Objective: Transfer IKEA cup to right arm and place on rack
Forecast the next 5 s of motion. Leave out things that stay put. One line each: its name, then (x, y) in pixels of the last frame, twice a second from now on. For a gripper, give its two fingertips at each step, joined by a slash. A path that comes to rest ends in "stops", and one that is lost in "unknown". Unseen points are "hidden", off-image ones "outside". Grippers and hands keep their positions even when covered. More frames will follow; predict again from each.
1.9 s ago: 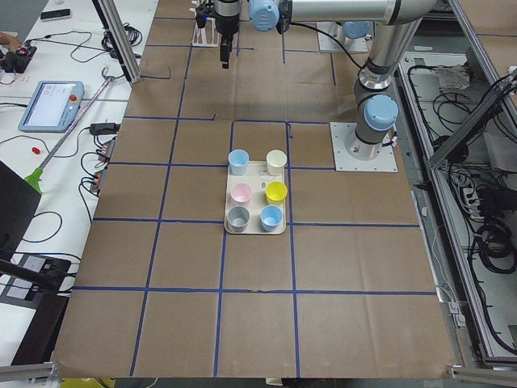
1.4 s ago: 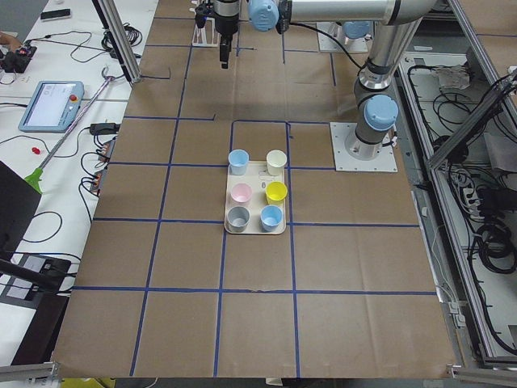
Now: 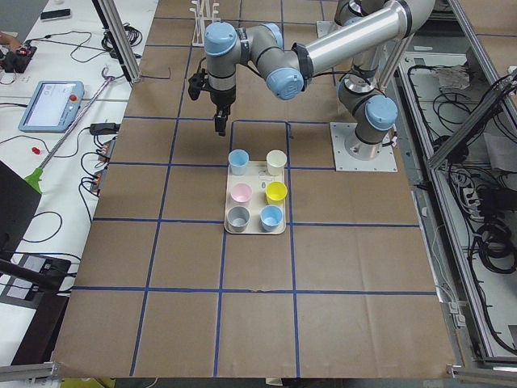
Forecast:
light blue cup: (238, 162) (238, 162) (238, 162) (238, 162) (238, 162) (237, 161) (236, 161) (235, 159) (227, 135) (219, 111) (212, 88)
robot's left gripper: (223, 135)/(227, 116) (222, 131)/(226, 112) (223, 135)/(226, 117) (234, 151)/(236, 133) (239, 160)/(241, 142) (239, 160)/(241, 144) (239, 156)/(239, 153) (236, 150)/(236, 149) (231, 131)/(231, 131) (221, 104)/(221, 103) (213, 76)/(213, 75)

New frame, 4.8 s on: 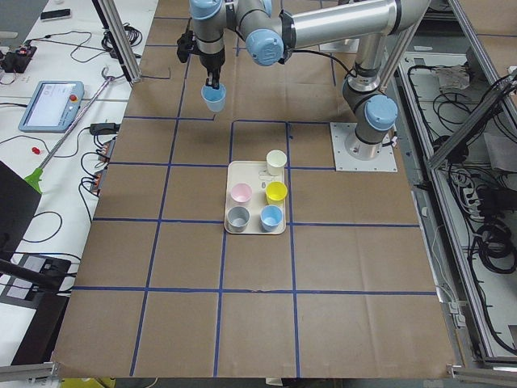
light blue cup: (214, 98) (208, 75) (202, 53) (201, 39) (205, 36) (210, 34) (213, 32) stops
robot's left gripper: (217, 89)/(217, 88) (206, 56)/(206, 55) (202, 35)/(202, 34) (208, 32)/(208, 31) (219, 30)/(220, 30) (221, 31)/(221, 30) (219, 27)/(220, 27) stops
robot's right gripper: outside outside outside/(235, 3) outside/(232, 10) outside/(229, 15) (215, 3)/(226, 22) (213, 10)/(225, 28) (210, 12)/(222, 30) (208, 17)/(219, 34) (206, 19)/(218, 36) (204, 20)/(216, 37)

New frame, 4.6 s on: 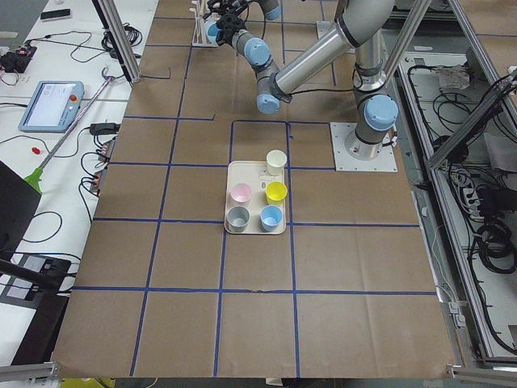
light blue cup: (215, 32) (215, 32) (215, 32) (215, 32) (215, 32) (215, 32) (214, 30) (210, 22) (204, 12) hidden hidden
robot's left gripper: (221, 26)/(222, 26) (221, 26)/(222, 26) (221, 26)/(222, 26) (221, 26)/(221, 26) (220, 26)/(221, 25) (215, 29)/(224, 20) (211, 35)/(227, 19) (202, 52)/(217, 33) (191, 76)/(201, 54) (186, 85)/(190, 63) (200, 76)/(200, 56)
robot's right gripper: (206, 19)/(217, 37) (205, 21)/(216, 38) (205, 22)/(217, 39) (206, 24)/(215, 38) (207, 25)/(216, 38) (207, 25)/(216, 38) (207, 26)/(216, 38) (201, 15)/(208, 28) (196, 6)/(199, 11) outside outside

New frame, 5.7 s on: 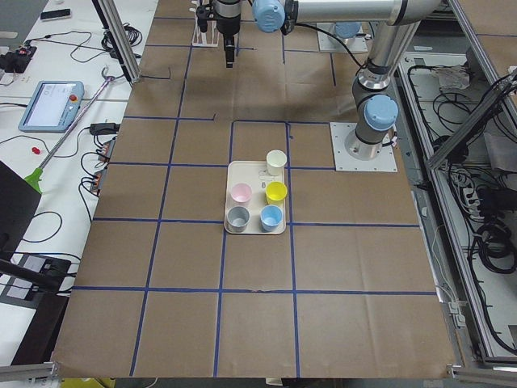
light blue cup: hidden (186, 1) (188, 2) (190, 4) (192, 7) (193, 18) stops
cream cup: (276, 162) (276, 162) (276, 162) (276, 162) (276, 162) (276, 162) (276, 162) (276, 162) (276, 163) (275, 163) (264, 153)
robot's left gripper: (230, 68)/(228, 50) (242, 77)/(240, 61) (254, 104)/(253, 86) (270, 132)/(270, 113) (275, 142)/(275, 123) (274, 150)/(275, 131) (274, 157)/(275, 139) (276, 161)/(276, 143) (277, 163)/(277, 146) (276, 157)/(276, 155) (272, 153)/(272, 153)
robot's right gripper: outside outside outside (187, 2)/outside (187, 3)/outside (187, 1)/outside outside outside outside/(193, 5) (196, 7)/(203, 22) (198, 11)/(207, 27)

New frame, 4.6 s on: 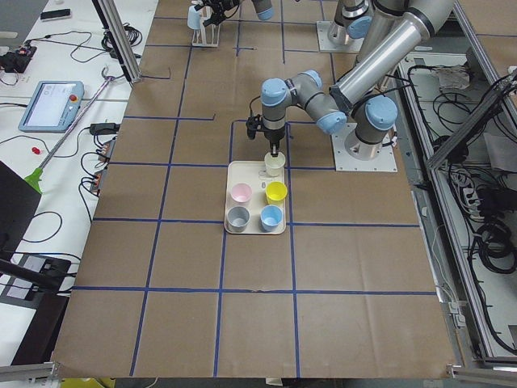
cream cup: (275, 163) (260, 149) (245, 135) (218, 106) (187, 69) (178, 48) (185, 44) (196, 44) (203, 41) (209, 38) (209, 38)
robot's left gripper: (275, 156)/(275, 155) (270, 150)/(270, 150) (253, 130)/(253, 130) (220, 100)/(220, 99) (191, 62)/(191, 61) (184, 39)/(185, 39) (200, 45)/(200, 44) (206, 43)/(207, 43) (212, 35)/(212, 34) (218, 34)/(219, 34) (219, 35)/(219, 34)
robot's right gripper: (197, 10)/(205, 25) (198, 11)/(207, 27) (198, 11)/(207, 26) (198, 6)/(206, 22) (198, 2)/(206, 19) (199, 2)/(207, 19) (199, 2)/(207, 20) (202, 5)/(211, 25) (203, 12)/(213, 31) (204, 18)/(214, 36) (202, 19)/(212, 37)

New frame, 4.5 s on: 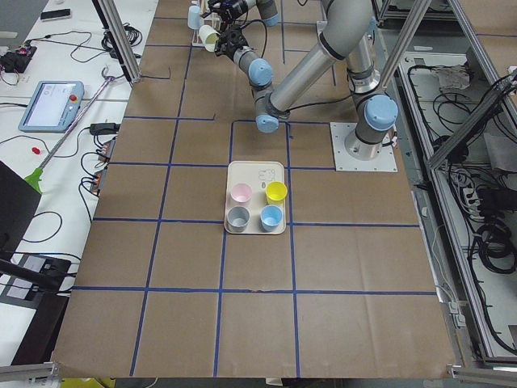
robot's left gripper: (218, 34)/(219, 34) (219, 35)/(219, 34) (219, 35)/(219, 34) (219, 35)/(219, 34) (218, 35)/(219, 35) (218, 35)/(219, 34) (218, 35)/(219, 34) (218, 34)/(218, 34) (215, 35)/(216, 34) (210, 38)/(219, 31) (207, 42)/(222, 30)
robot's right gripper: (204, 18)/(214, 36) (202, 19)/(212, 37) (203, 23)/(212, 40) (202, 24)/(211, 41) (202, 28)/(211, 45) stops

